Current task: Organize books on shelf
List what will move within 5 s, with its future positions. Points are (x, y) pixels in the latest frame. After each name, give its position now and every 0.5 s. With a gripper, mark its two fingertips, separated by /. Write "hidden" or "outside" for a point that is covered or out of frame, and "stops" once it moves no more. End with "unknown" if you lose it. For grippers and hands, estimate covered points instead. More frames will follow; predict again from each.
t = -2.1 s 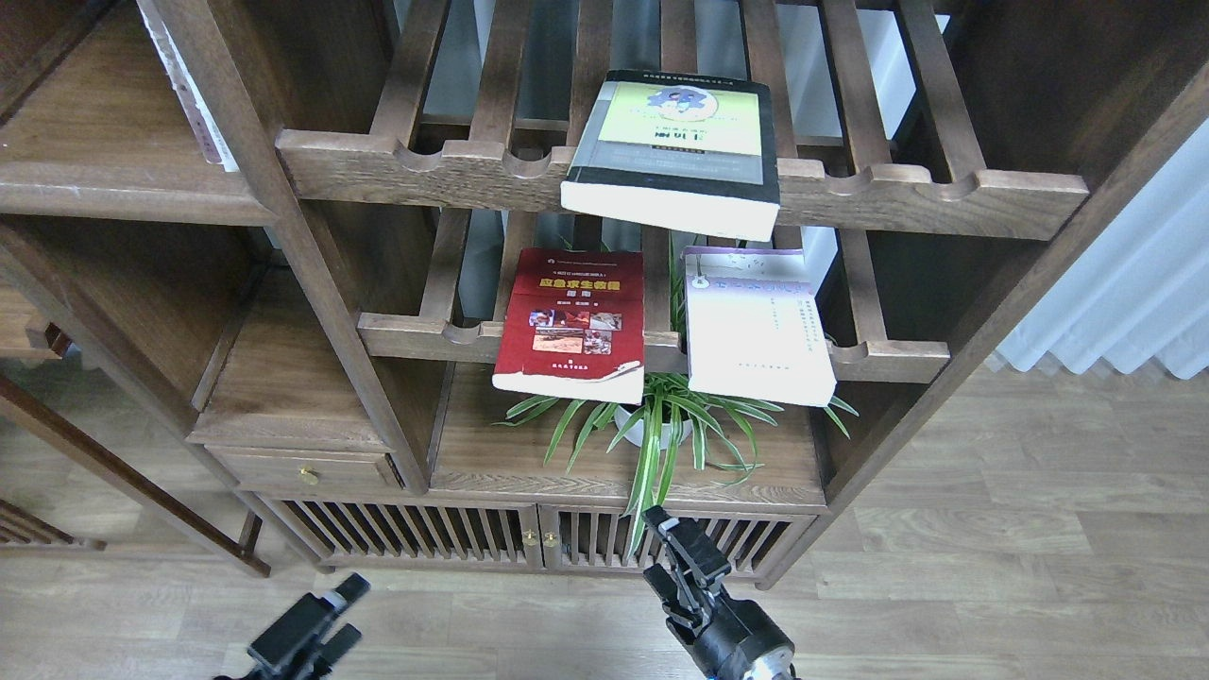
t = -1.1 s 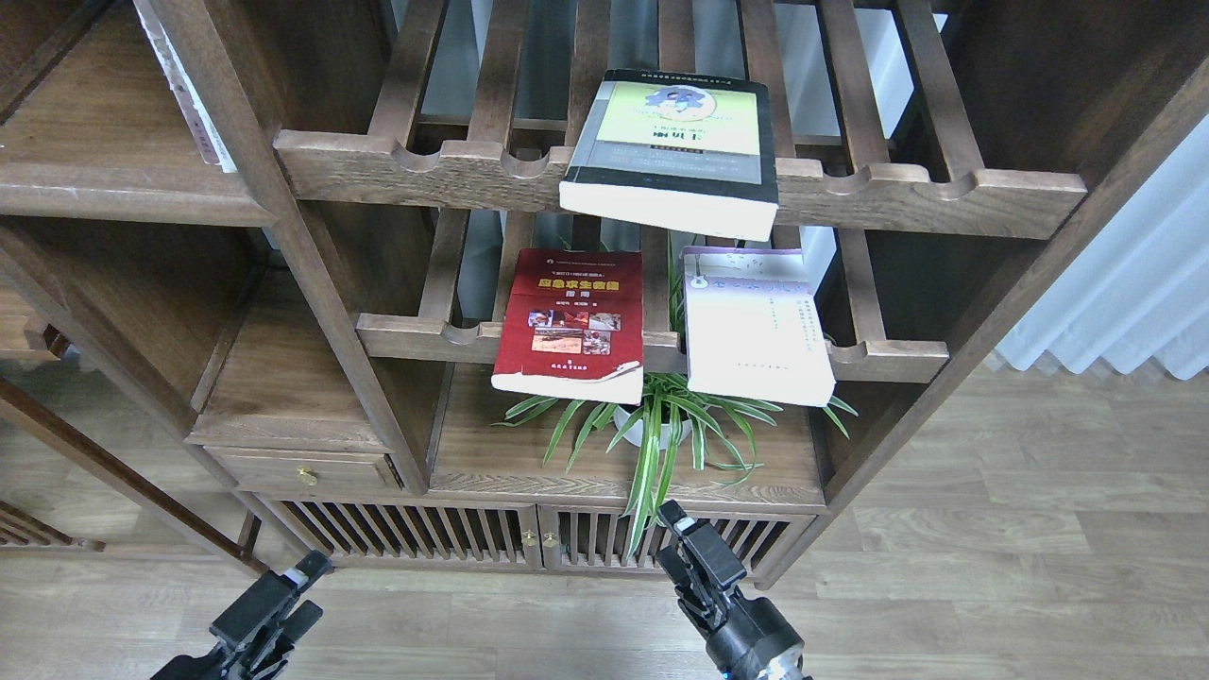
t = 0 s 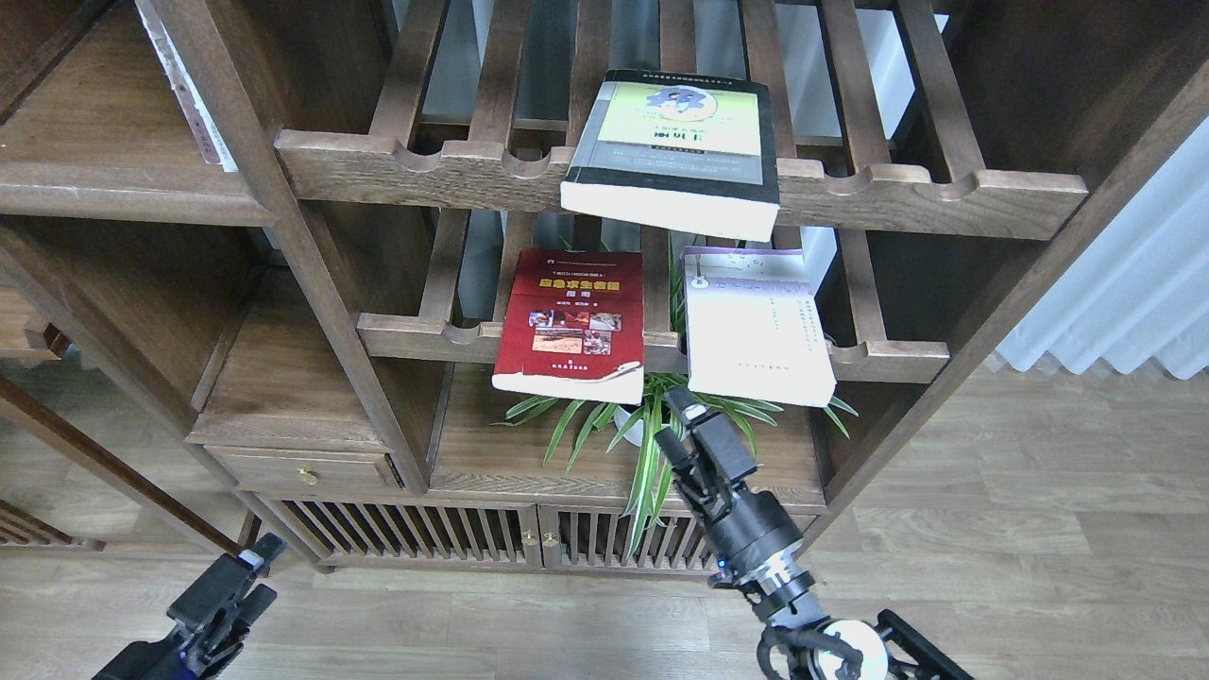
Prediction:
pale lavender book: (756, 325) (756, 325) (756, 325) (757, 320) (750, 333) (747, 388) (690, 506) (602, 590) (563, 613) (538, 620) (536, 627)
robot's left gripper: (273, 507)/(342, 557) (261, 498)/(332, 547) (243, 500)/(315, 547) (239, 497)/(312, 543) (243, 496)/(314, 543) (257, 543)/(323, 590) (323, 555)/(387, 600) (386, 553)/(448, 602) (463, 572)/(519, 626) (478, 564)/(518, 595) (512, 574)/(528, 587)
robot's right gripper: (722, 385)/(650, 418) (778, 364)/(703, 383) (786, 340)/(735, 348) (767, 353)/(762, 353) (755, 373)/(751, 374) (745, 488)/(741, 488) (684, 566)/(680, 568) (600, 647)/(595, 651) (553, 674)/(548, 678) outside outside

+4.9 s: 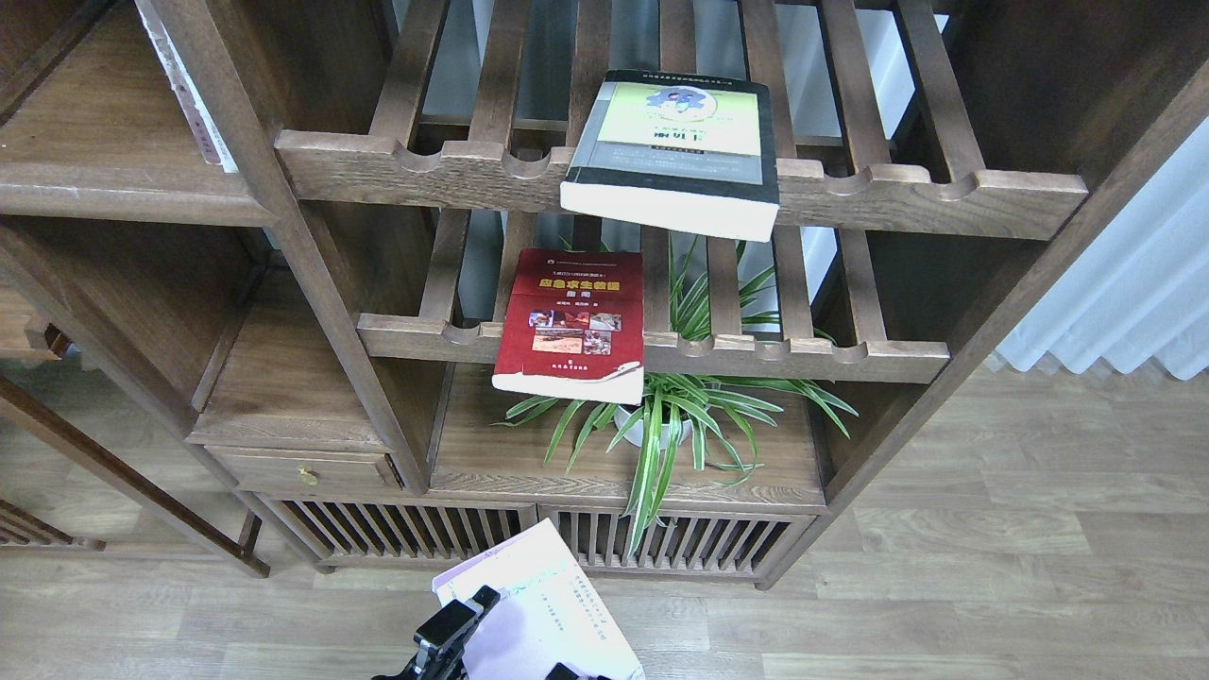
pale lavender book: (538, 621) (529, 648) (506, 635) (419, 607) (310, 577) hidden hidden hidden hidden (81, 4) (102, 24)
robot's left gripper: (507, 572)/(531, 592) (513, 573)/(517, 576) (492, 586)/(496, 589) (441, 552)/(444, 555) (229, 487)/(234, 490) outside outside outside outside outside outside
robot's right gripper: outside outside (597, 639)/outside (605, 623)/outside (619, 628)/outside (628, 638)/outside (629, 646)/outside (631, 656)/outside stops

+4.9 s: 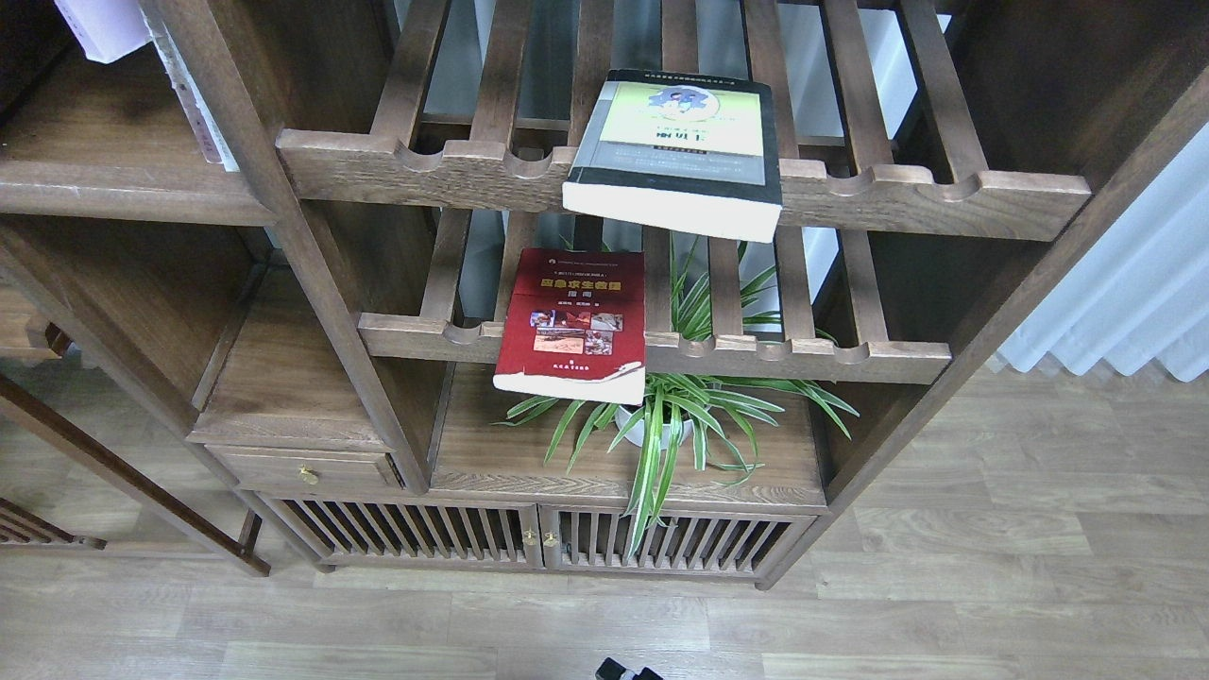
pale lavender book: (100, 17) (117, 68) stops
robot's left gripper: outside outside outside outside outside outside/(53, 412) outside/(51, 425) outside/(50, 423) outside/(43, 417) stops
robot's right gripper: (638, 655)/outside (638, 650)/outside (640, 642)/outside (643, 609)/(584, 664) (649, 553)/(585, 602) (730, 411)/(653, 452) (730, 279)/(638, 336) (687, 199)/(583, 275) (660, 188)/(565, 261) (690, 145)/(593, 210) (712, 133)/(632, 183)

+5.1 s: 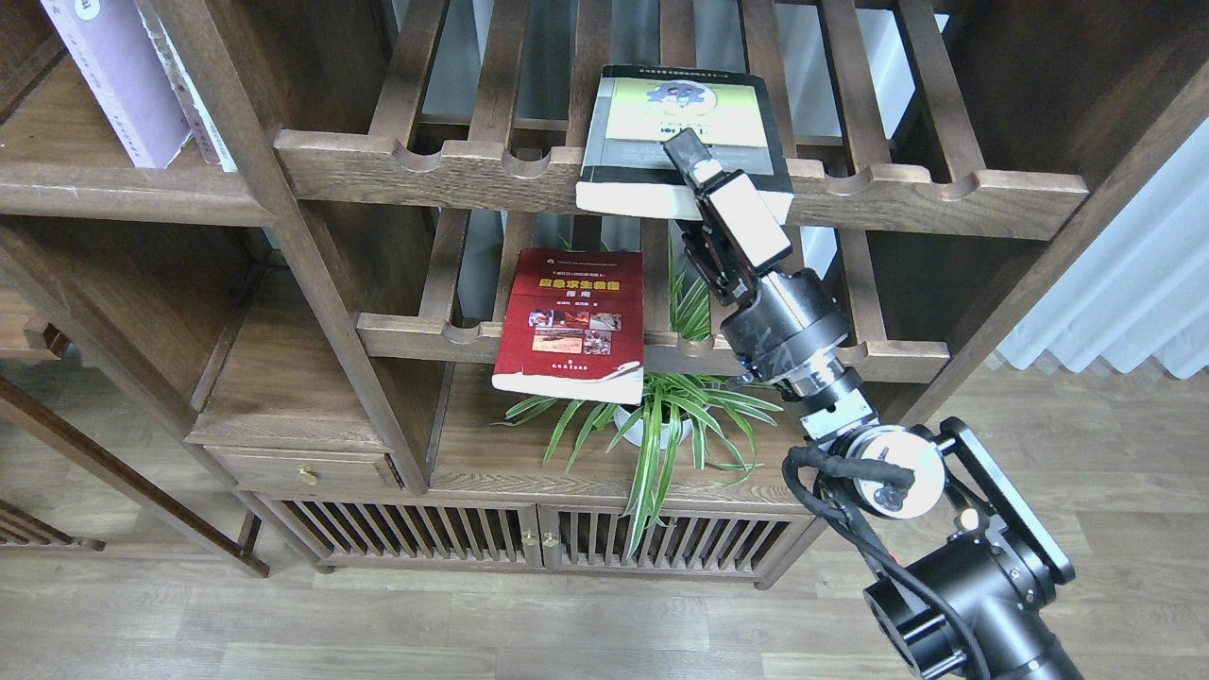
green and black book: (684, 144) (665, 117) (671, 176) (709, 289) (733, 419) (724, 528) (664, 555) (608, 582) (569, 604) (384, 580) (92, 412)
robot's left gripper: outside/(37, 417) outside/(34, 419) outside/(65, 437) (28, 407)/(124, 459) (104, 435)/(188, 486) (312, 521)/(377, 572) (461, 529)/(527, 578) (539, 542)/(561, 559) (547, 556)/(551, 560) (304, 488)/(310, 492) outside
robot's right gripper: (711, 136)/(639, 180) (676, 144)/(673, 146) (696, 254)/(692, 256) (762, 426)/(759, 428) (831, 522)/(827, 524) (733, 559)/(730, 561) (609, 604)/(606, 606) (587, 645)/(583, 648) (623, 636)/outside (624, 622)/outside (632, 628)/outside

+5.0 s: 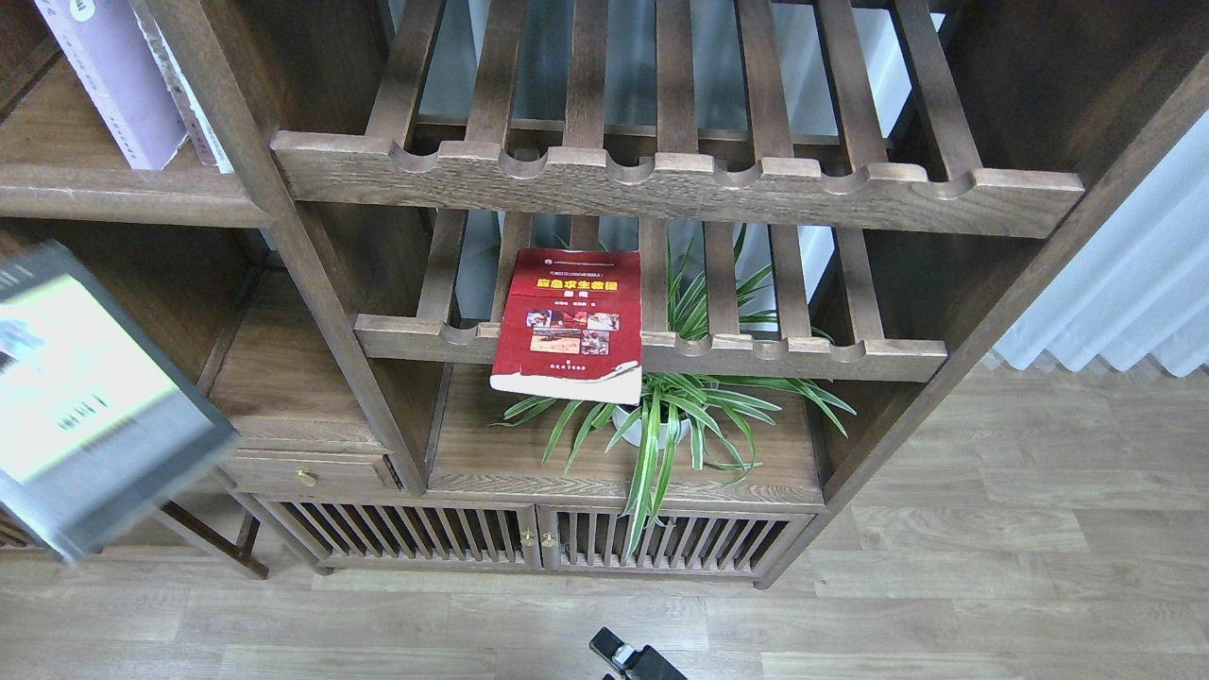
green and black book: (72, 400) (6, 200) hidden hidden (91, 68) (87, 71) stops
robot's left gripper: outside outside outside outside outside outside outside outside/(73, 219) (34, 357)/(133, 408) (14, 398)/(112, 445) (11, 397)/(110, 444)
robot's right gripper: (632, 629)/outside (633, 629)/outside (634, 636)/outside (635, 637)/outside (636, 636)/outside (635, 620)/outside (635, 598)/(572, 657) (638, 570)/(574, 625) (641, 473)/(578, 525) (618, 397)/(556, 455) (623, 352)/(562, 408)

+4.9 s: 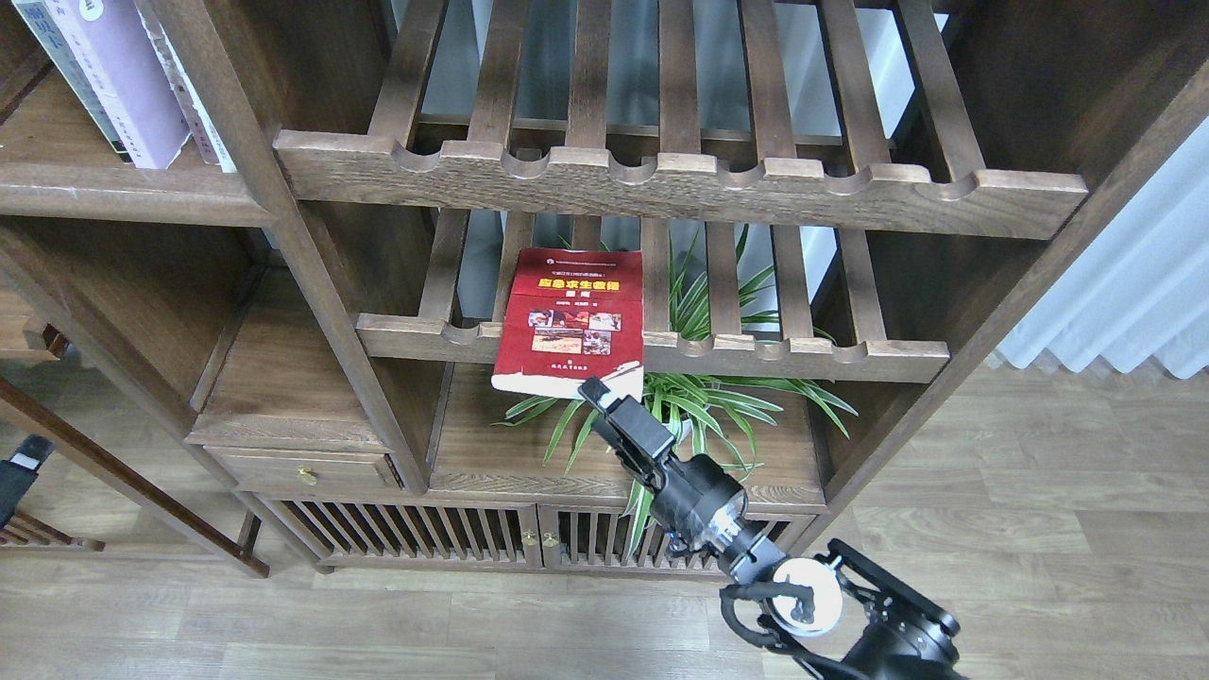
red book: (572, 323) (572, 323) (571, 315) (520, 436) (484, 520) (478, 550) (477, 557) (459, 560) (427, 557) (243, 418) (56, 270)
robot's left gripper: (11, 397)/(109, 444) (7, 393)/(107, 440) (2, 393)/(103, 440) (163, 441)/(244, 482) (335, 479)/(401, 526) (451, 501)/(497, 538) (472, 504)/(478, 508) (432, 512)/(438, 516) (380, 476)/(386, 481) (148, 342)/(159, 349) outside
robot's right gripper: (623, 357)/(561, 413) (627, 347)/(582, 388) (584, 352)/(581, 354) (538, 483)/(535, 486) (510, 567)/(507, 571) (504, 592)/(501, 596) (499, 605)/(497, 610) (511, 589)/(504, 600) (536, 573)/(489, 664) (540, 582)/(495, 673) (545, 597)/outside

